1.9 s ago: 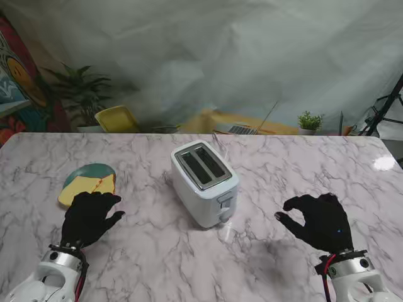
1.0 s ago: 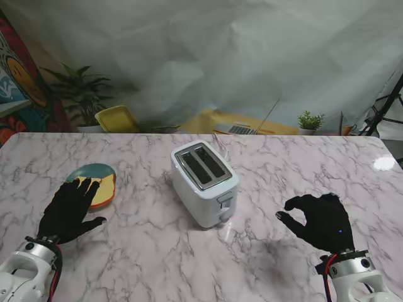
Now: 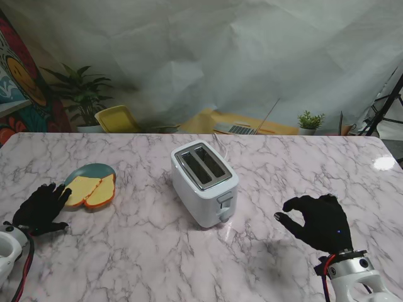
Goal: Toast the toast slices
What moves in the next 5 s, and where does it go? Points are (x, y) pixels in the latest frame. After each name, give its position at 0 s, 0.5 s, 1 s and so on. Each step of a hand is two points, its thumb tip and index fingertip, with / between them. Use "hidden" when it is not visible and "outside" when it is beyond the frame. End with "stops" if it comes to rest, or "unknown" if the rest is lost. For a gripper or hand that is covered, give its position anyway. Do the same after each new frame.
toast slice with pale orange crust: (79, 191) (79, 191) (79, 191) (79, 191) (80, 190) (80, 188) (78, 181) (77, 171) (103, 156) (132, 154) (163, 158)
left black-gloved robot hand: (67, 226)/(70, 190) (60, 218)/(70, 190) (64, 209)/(76, 190) (68, 202)/(79, 190) (70, 199)/(78, 192) (69, 194)/(76, 190) (67, 183)/(73, 178) (65, 168)/(71, 160) (88, 151)/(95, 143) (117, 146)/(125, 140) (150, 149)/(159, 144)
right black-gloved robot hand: (275, 215)/(284, 209) (273, 216)/(283, 210) (274, 216)/(283, 210) (274, 216)/(283, 209) (274, 216)/(283, 210) (274, 216)/(283, 210) (275, 216)/(284, 210) (276, 216)/(285, 210) (263, 212)/(271, 194) (243, 202)/(251, 178) (219, 187)/(226, 161)

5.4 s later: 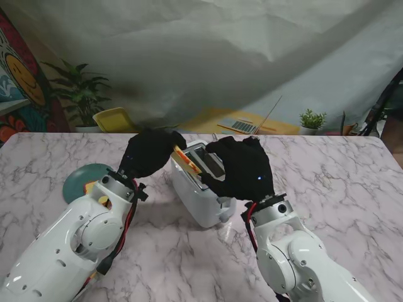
toast slice with pale orange crust: (186, 161) (200, 165) (215, 170) (221, 171) (225, 168) (230, 163) (224, 155) (213, 151) (211, 148) stops
left black-gloved robot hand: (174, 151)/(184, 147) (187, 154)/(197, 149) (201, 157)/(211, 152) (205, 160)/(215, 153) (208, 156)/(217, 148) (204, 149)/(209, 132) (185, 159)/(189, 128) (176, 175)/(183, 137) (166, 188)/(175, 149) (154, 200)/(165, 161) (151, 198)/(161, 159)
right black-gloved robot hand: (201, 176)/(207, 149) (202, 173)/(211, 150) (204, 170)/(215, 150) (209, 166)/(219, 152) (215, 160)/(221, 149) (223, 152)/(229, 142) (219, 142)/(227, 133) (210, 137)/(219, 128) (207, 135)/(217, 127) stops

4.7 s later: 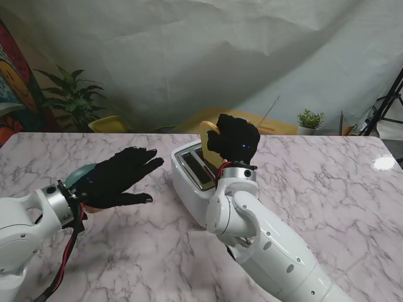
toast slice with pale orange crust: (213, 145) (212, 147) (215, 145) (213, 145) (218, 143) (217, 142) (217, 146) (214, 152) (212, 158) (213, 156) (211, 150)
left black-gloved robot hand: (152, 199)/(162, 160) (150, 198)/(160, 159) (142, 201)/(151, 162) (148, 201)/(158, 164) (150, 203)/(160, 165) stops
right black-gloved robot hand: (209, 133)/(219, 125) (209, 134)/(219, 126) (213, 131)/(222, 125) (213, 133)/(224, 126) (219, 130)/(229, 124) (219, 129)/(229, 122) (217, 133)/(227, 126) (215, 140)/(224, 131) (211, 148)/(220, 138) (212, 147)/(220, 137) (210, 140)/(216, 130)

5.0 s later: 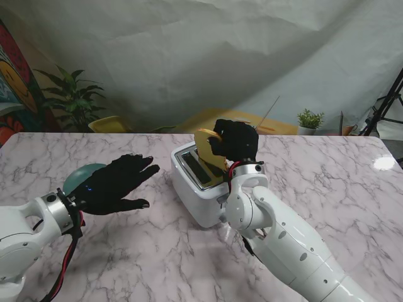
toast slice with pale orange crust: (211, 150) (209, 146) (209, 145) (210, 144) (212, 146) (211, 147) (212, 151) (214, 152) (214, 156) stops
left black-gloved robot hand: (149, 205)/(159, 167) (149, 205)/(159, 168) (149, 206)/(159, 168) (150, 206)/(160, 169) (150, 206)/(160, 169) (150, 207)/(161, 169) (150, 207)/(161, 170) (155, 204)/(166, 167) (158, 202)/(169, 165) stops
right black-gloved robot hand: (210, 140)/(216, 130) (209, 136)/(215, 126) (210, 134)/(217, 126) (211, 133)/(219, 125) (211, 134)/(220, 126) (210, 136)/(220, 128) (210, 139)/(220, 131) (214, 141)/(223, 133) (214, 147)/(223, 139) (211, 155)/(219, 144) (210, 157)/(219, 138)

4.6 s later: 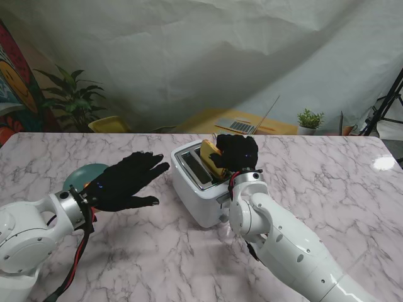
left black-gloved robot hand: (158, 202)/(169, 165) (158, 202)/(168, 165) (158, 201)/(168, 164) (140, 208)/(145, 171) (113, 222)/(112, 184) (99, 226)/(88, 188) (104, 222)/(91, 187) (110, 215)/(102, 183) (107, 212)/(104, 186) (101, 203)/(103, 187) (95, 191)/(100, 182)
right black-gloved robot hand: (211, 156)/(218, 145) (210, 157)/(219, 137) (209, 156)/(222, 127) (218, 171)/(224, 133) (225, 206)/(219, 159) (228, 226)/(216, 176) (227, 229)/(215, 179) (228, 231)/(217, 181) (228, 229)/(219, 182) (228, 227)/(220, 182) (229, 225)/(220, 182)

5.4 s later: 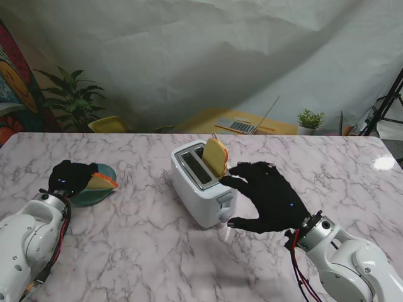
toast slice with bright orange crust: (98, 182) (106, 158) (130, 145) (155, 151) (179, 156) (184, 164) (188, 164) (192, 162) (190, 160) (192, 164) (193, 169)
left black-gloved robot hand: (88, 178)/(96, 167) (92, 155)/(101, 147) (113, 139)/(124, 134) (139, 140)/(152, 138) (164, 140)/(178, 142) (174, 147)/(186, 150) (180, 147)/(191, 149) (186, 146)/(197, 149) (182, 144)/(193, 148) (183, 149)/(194, 154) (187, 156)/(197, 160)
right black-gloved robot hand: (229, 223)/(220, 181) (228, 224)/(219, 181) (228, 227)/(219, 183) (230, 230)/(220, 185) (231, 233)/(220, 186) (232, 235)/(222, 188) (232, 237)/(220, 189) (233, 239)/(222, 191) (233, 240)/(222, 193) (231, 240)/(219, 193) (230, 241)/(217, 194)

